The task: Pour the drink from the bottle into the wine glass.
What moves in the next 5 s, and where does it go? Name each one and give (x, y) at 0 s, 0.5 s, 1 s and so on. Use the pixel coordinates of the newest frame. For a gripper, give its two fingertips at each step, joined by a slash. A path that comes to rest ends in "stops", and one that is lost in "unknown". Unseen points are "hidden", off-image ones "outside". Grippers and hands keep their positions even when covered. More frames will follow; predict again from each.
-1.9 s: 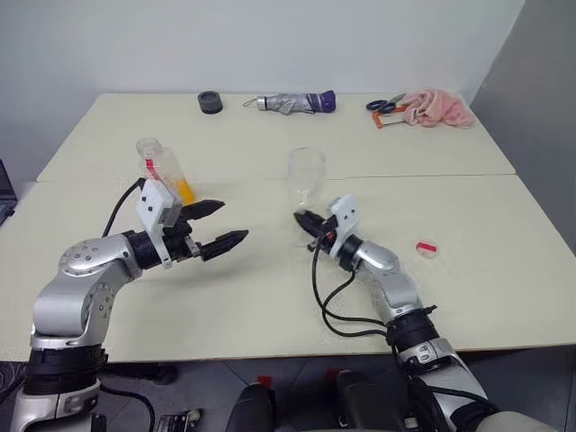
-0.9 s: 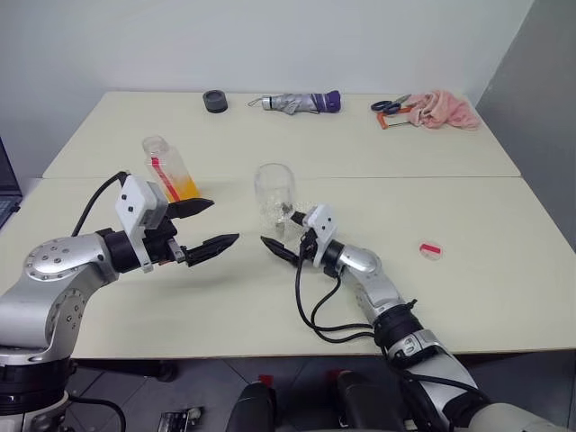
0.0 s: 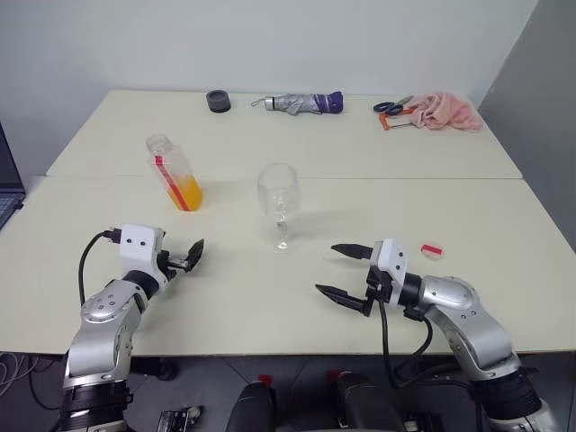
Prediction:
clear bottle of orange drink: (173, 172) (176, 171) (180, 170) (183, 170) (198, 166) (227, 146) (242, 137) (244, 131) (245, 123) (244, 118) (243, 115)
left gripper: (154, 229)/(203, 239) (153, 205)/(201, 214) (152, 182)/(199, 189) (159, 168)/(201, 175) (178, 163)/(210, 172) (215, 137)/(239, 157) (239, 123)/(249, 151) (245, 115)/(245, 148) (246, 105)/(242, 142) (244, 99)/(239, 138) (243, 98)/(239, 136)
right gripper: (315, 285)/(330, 247) (310, 284)/(325, 244) (305, 284)/(320, 242) (305, 288)/(320, 246) (308, 281)/(325, 239) (312, 240)/(335, 201) (310, 217)/(338, 183) (307, 215)/(336, 181) (304, 218)/(333, 184) (301, 220)/(330, 186) (298, 229)/(327, 193)

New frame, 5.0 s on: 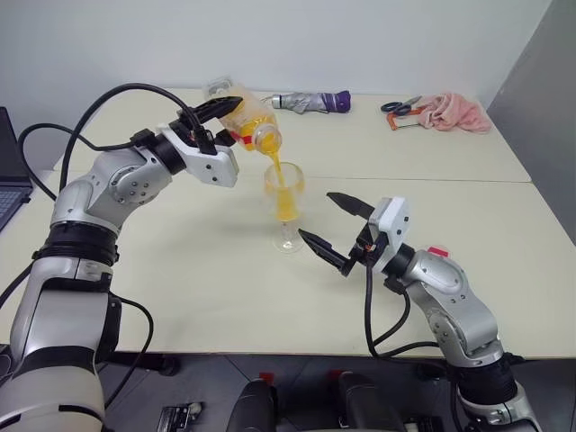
clear bottle of orange drink: (243, 115) (245, 115) (245, 110) (246, 108) (243, 107) (250, 109) (243, 108) (214, 140) (189, 180) stops
left gripper: (243, 98)/(239, 136) (245, 98)/(240, 136) (246, 92)/(240, 131) (246, 90)/(240, 130) (244, 90)/(238, 129) (251, 91)/(246, 131) (237, 93)/(253, 121) (201, 131)/(228, 146) (169, 176)/(203, 182) (164, 183)/(208, 190) (161, 197)/(209, 205)
right gripper: (298, 229)/(327, 193) (296, 233)/(324, 198) (295, 234)/(323, 199) (296, 233)/(324, 199) (296, 232)/(324, 199) (296, 232)/(324, 199) (294, 229)/(323, 195) (288, 243)/(311, 203) (280, 256)/(296, 212) (282, 256)/(299, 213) (302, 263)/(320, 225)

